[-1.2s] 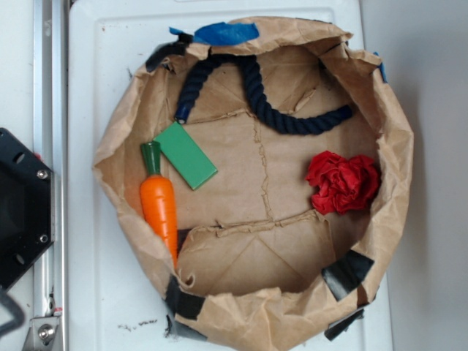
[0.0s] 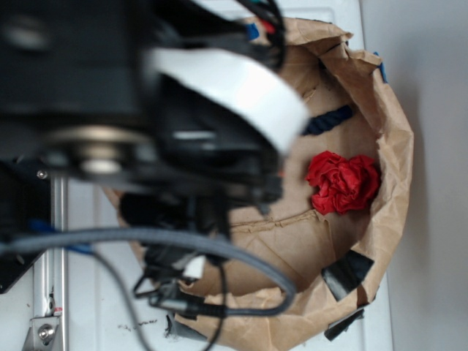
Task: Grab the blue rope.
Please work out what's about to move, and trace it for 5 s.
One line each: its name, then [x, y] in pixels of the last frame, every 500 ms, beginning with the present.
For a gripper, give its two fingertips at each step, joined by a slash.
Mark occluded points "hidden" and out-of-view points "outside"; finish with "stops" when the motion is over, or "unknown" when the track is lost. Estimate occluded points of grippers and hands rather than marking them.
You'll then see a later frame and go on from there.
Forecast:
robot's right gripper: [207, 159]/[184, 261] [273, 180]/[230, 257] [257, 165]/[216, 229] [274, 125]/[238, 181] [308, 105]/[272, 159] [317, 106]/[283, 156] [321, 113]/[289, 159] [314, 114]/[297, 137] [315, 115]/[306, 128] [314, 115]/[304, 129] [317, 105]/[290, 141]

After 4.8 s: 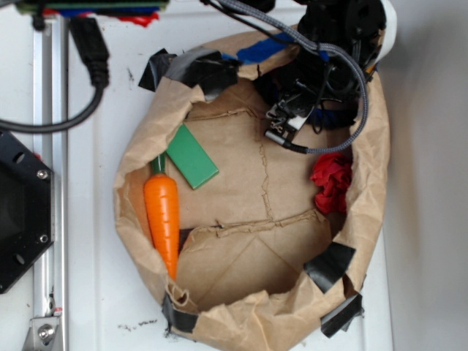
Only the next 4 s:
dark blue rope: [263, 95] [263, 95] [263, 95] [263, 97] [260, 105] [251, 114] [234, 139] [210, 148] [186, 157]
red crumpled paper: [345, 183] [345, 183] [345, 183] [345, 183] [343, 181] [344, 183] [344, 185] [341, 180] [339, 175]
robot's right gripper: [317, 108]/[297, 135] [311, 102]/[277, 149] [305, 113]/[270, 161] [306, 127]/[273, 173] [297, 137]/[277, 165] [290, 143]/[275, 165] [267, 183]/[252, 210] [215, 260]/[211, 300] [202, 212]/[205, 253]

